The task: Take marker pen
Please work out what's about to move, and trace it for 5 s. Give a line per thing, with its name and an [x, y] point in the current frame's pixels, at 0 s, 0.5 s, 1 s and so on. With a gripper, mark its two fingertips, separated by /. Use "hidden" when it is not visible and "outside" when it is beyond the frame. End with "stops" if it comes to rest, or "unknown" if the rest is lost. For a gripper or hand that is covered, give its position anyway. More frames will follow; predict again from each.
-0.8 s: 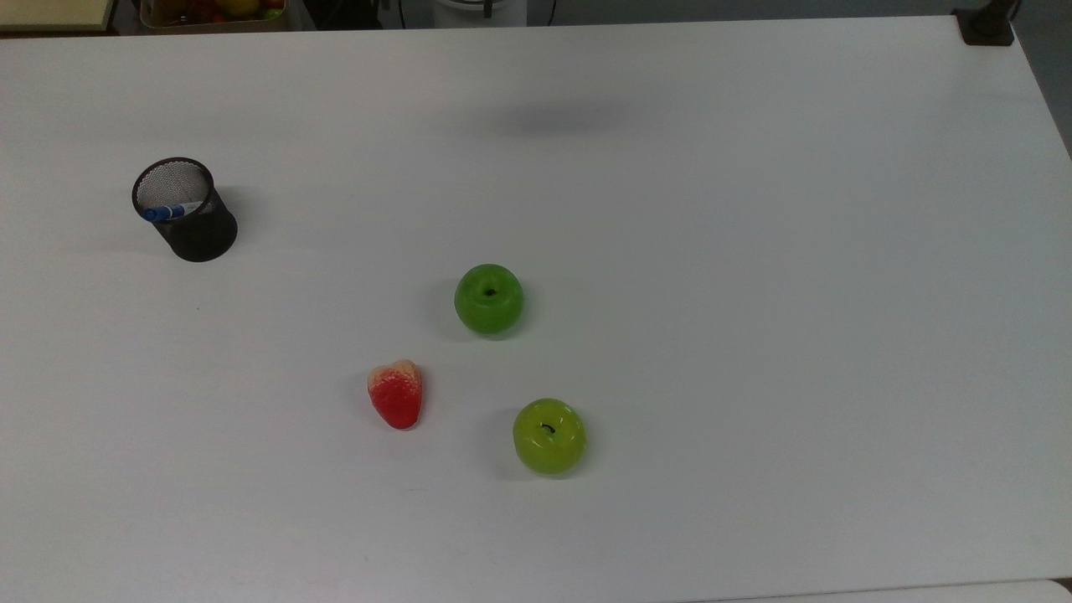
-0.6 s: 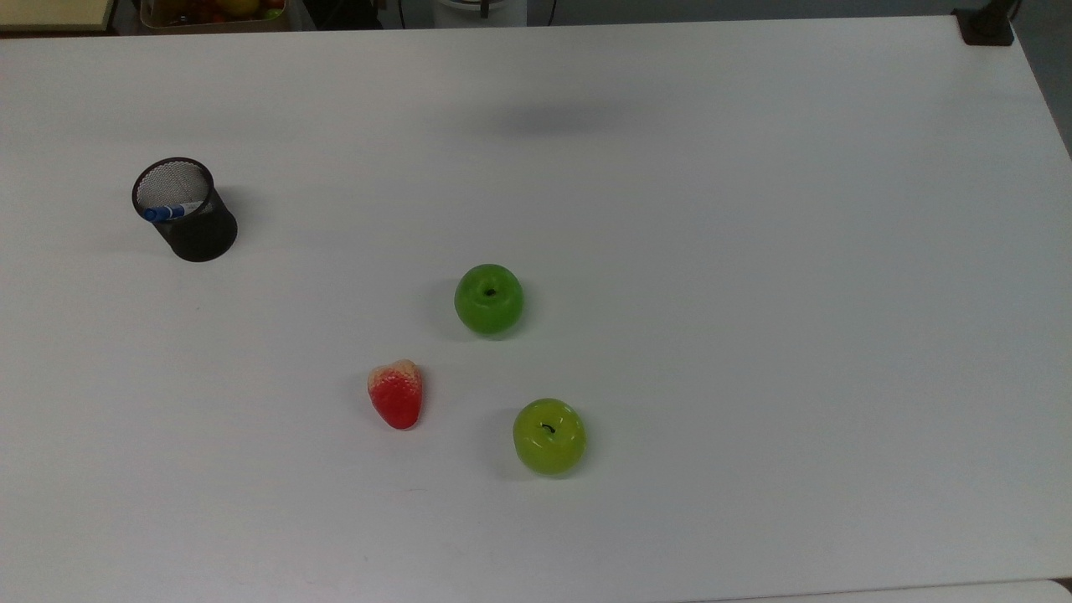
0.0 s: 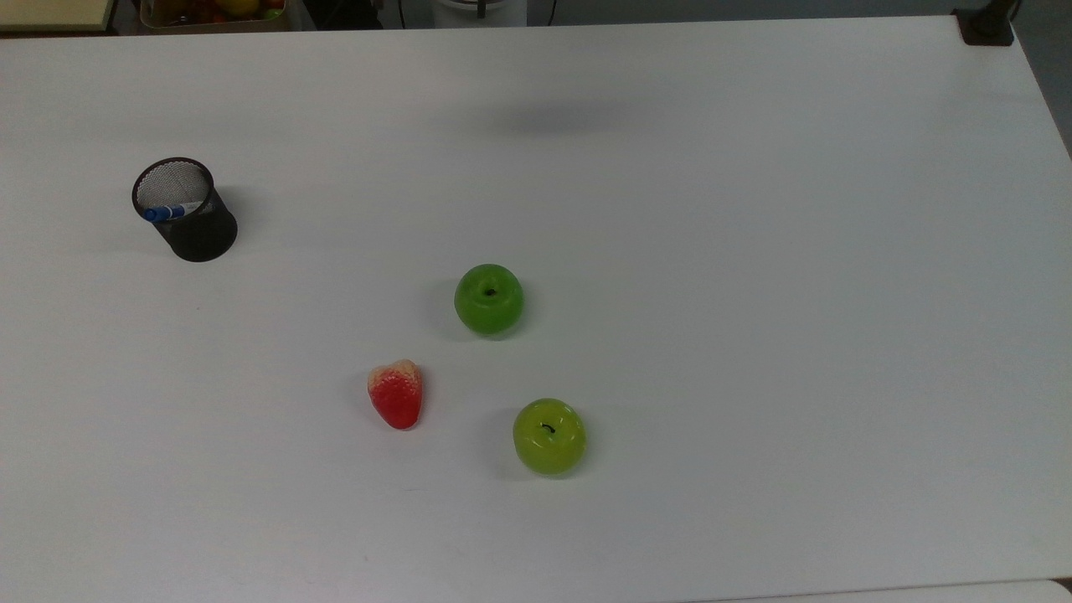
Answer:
gripper: [391, 0]/[485, 8] [389, 0]/[483, 8] outside/[454, 8] outside/[350, 8] outside/[243, 1] [100, 57]/[189, 80] [98, 154]/[182, 175] [109, 202]/[189, 214] [140, 228]/[173, 233] [150, 231]/[165, 233] [145, 230]/[161, 233]

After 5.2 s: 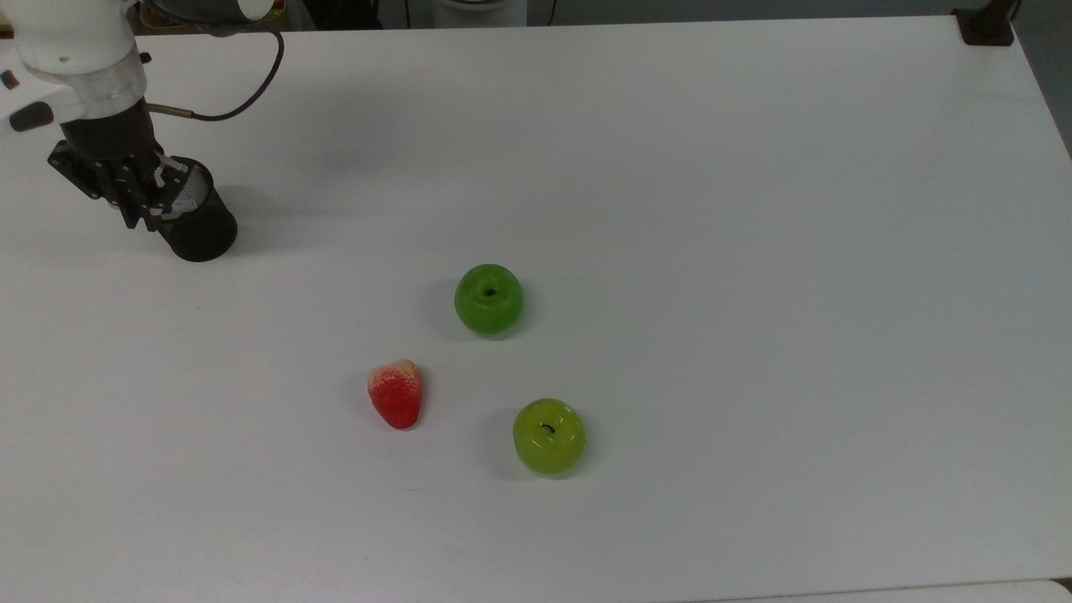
blue and white marker pen: [166, 203] [133, 177] [114, 143] [169, 148] [369, 159] [481, 124] [532, 111] [541, 151] [545, 179] [548, 188] [548, 191]
gripper: [136, 227]/[153, 230] [109, 198]/[127, 201] [78, 149]/[97, 152] [120, 163]/[139, 166] [355, 183]/[373, 183] [482, 151]/[499, 150] [537, 135]/[553, 133] [547, 180]/[561, 177] [552, 204]/[565, 202] [544, 207]/[577, 202] [525, 206]/[595, 198]

